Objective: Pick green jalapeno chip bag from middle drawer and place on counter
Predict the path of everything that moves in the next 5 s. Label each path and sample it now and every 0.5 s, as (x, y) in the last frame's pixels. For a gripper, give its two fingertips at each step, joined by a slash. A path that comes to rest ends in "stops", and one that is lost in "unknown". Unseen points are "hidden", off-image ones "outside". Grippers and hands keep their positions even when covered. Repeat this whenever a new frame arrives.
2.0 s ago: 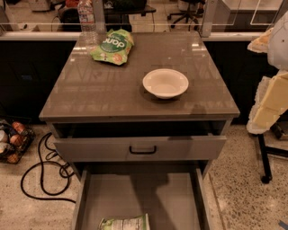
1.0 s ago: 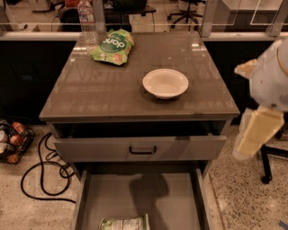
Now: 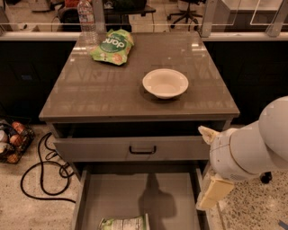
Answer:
robot gripper: (199, 128)/(200, 208) (190, 134)/(190, 210) (180, 140)/(180, 211) (166, 155)/(169, 222) (157, 165)/(162, 228) (150, 171)/(156, 228) (148, 171)/(153, 228) (143, 178)/(149, 228) (138, 183)/(146, 228) (134, 187)/(144, 228) (132, 190)/(142, 228)

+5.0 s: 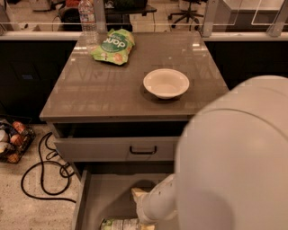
green jalapeno chip bag: (125, 228) (125, 228) (125, 228) (122, 228) (118, 228) (117, 228) (117, 228) (116, 228) (115, 227) (115, 218) (115, 212)
robot gripper: (132, 190)/(142, 228) (129, 195)/(138, 228) (127, 203)/(133, 228) (123, 216)/(128, 228) (120, 226)/(124, 228) (118, 228)/(123, 228) (119, 228)/(123, 228) (119, 228)/(123, 228) (119, 223)/(123, 228) (120, 211)/(124, 221) (121, 203)/(126, 216)

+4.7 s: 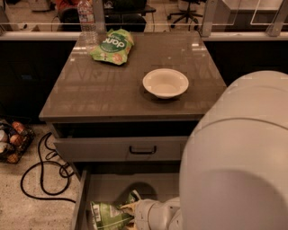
green jalapeno chip bag: (114, 215) (115, 210) (116, 205) (119, 198) (126, 185) (132, 174) (131, 162) (129, 154) (118, 145) (103, 133) (97, 128)
robot gripper: (120, 208)/(125, 218) (122, 201)/(127, 215) (124, 195)/(128, 212) (127, 188)/(131, 206) (133, 176)/(137, 195) (139, 164)/(144, 184) (139, 151)/(145, 171) (137, 142)/(144, 162) (127, 134)/(133, 153) (112, 122)/(118, 139) (106, 115)/(112, 132)

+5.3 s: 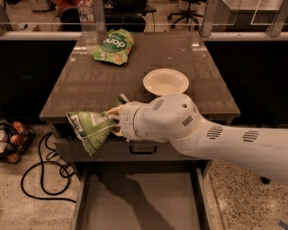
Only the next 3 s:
green jalapeno chip bag: (96, 126) (94, 110) (93, 95) (92, 79) (92, 66) (86, 63) (81, 61)
robot gripper: (105, 113)/(111, 129) (104, 97)/(110, 114) (104, 81)/(110, 99) (103, 66)/(109, 83) (103, 53)/(108, 68) (97, 50)/(102, 64) (90, 47)/(96, 61)

